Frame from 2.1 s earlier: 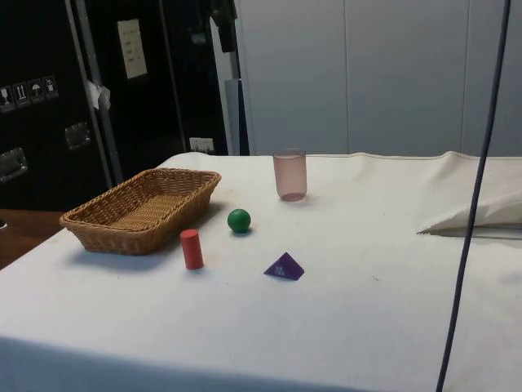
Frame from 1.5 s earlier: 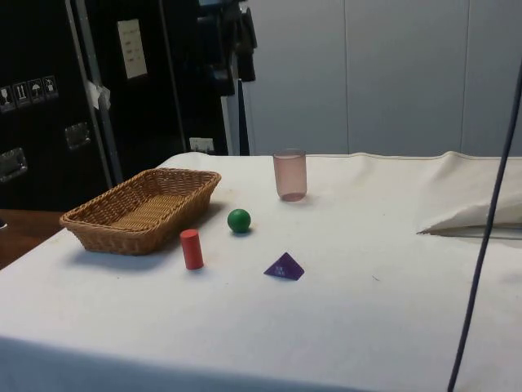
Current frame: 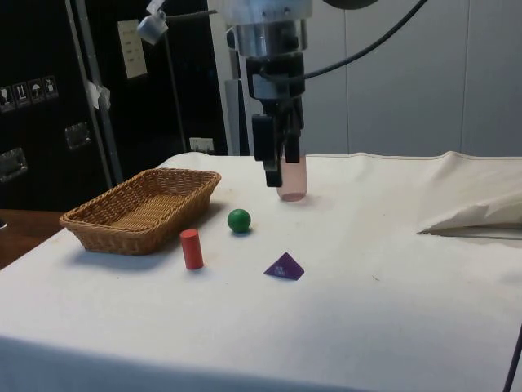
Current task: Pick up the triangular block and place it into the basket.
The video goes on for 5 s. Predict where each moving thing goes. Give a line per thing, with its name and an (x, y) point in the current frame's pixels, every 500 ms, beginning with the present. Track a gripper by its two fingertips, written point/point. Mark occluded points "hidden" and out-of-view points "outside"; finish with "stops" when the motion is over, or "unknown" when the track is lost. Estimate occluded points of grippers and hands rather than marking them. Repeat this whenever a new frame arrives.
purple triangular block: (285, 268) (285, 268) (285, 268) (285, 268) (285, 268) (281, 256) (274, 235) (268, 215) (250, 188) (228, 166) (200, 157)
black robot gripper: (274, 185)/(292, 160) (275, 216)/(295, 189) (274, 241)/(295, 214) (272, 256)/(292, 234) (271, 272)/(288, 253) (267, 265)/(282, 249) (263, 243)/(276, 229) (259, 221)/(270, 209) (241, 193)/(252, 182) (219, 171)/(230, 161) (192, 161)/(204, 152)

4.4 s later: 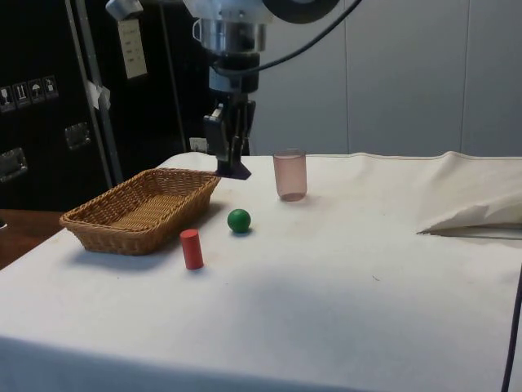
purple triangular block: (233, 168) (205, 158) (180, 154) (168, 165) (156, 176) (144, 188) (153, 205) (151, 208) (148, 217) stops
black robot gripper: (224, 173)/(236, 163) (197, 163)/(209, 153) (173, 157)/(184, 148) (161, 168)/(173, 160) (150, 180)/(161, 171) (138, 191)/(149, 183) (145, 208)/(156, 199) (142, 212)/(164, 193) (141, 203)/(165, 182) (145, 188)/(170, 168) (162, 179)/(185, 160)

